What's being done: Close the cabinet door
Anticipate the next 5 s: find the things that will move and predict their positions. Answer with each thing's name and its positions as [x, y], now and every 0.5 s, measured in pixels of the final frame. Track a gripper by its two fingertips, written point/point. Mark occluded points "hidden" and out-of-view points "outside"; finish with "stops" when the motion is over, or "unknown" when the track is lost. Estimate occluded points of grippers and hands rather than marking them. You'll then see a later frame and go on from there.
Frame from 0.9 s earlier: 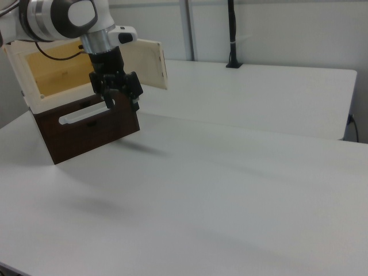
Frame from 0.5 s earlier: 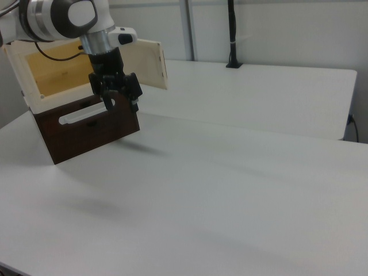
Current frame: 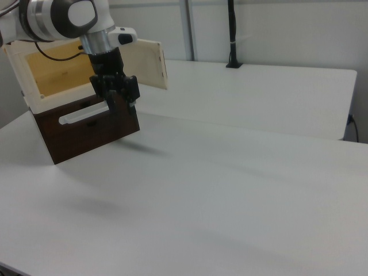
cream cabinet door with orange handle: [135, 60] [135, 60] [135, 60] [135, 60] [135, 60] [135, 60] [131, 63] [125, 66] [115, 69] [101, 72] [85, 69]
gripper: [134, 113]/[116, 111] [126, 114]/[126, 114] [133, 103]/[133, 103] [147, 63]/[147, 63] [154, 34]/[153, 34] [156, 26]/[156, 26] [154, 31]/[153, 31] [150, 41]/[150, 41] [140, 47]/[140, 47] [95, 53]/[95, 53] [84, 58]/[84, 57]

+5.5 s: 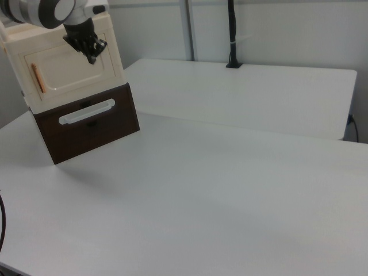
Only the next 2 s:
gripper: [95, 63]/[95, 63] [121, 91]/[121, 91] [140, 107]/[137, 106] [141, 111]/[121, 108] [139, 111]/[116, 109]

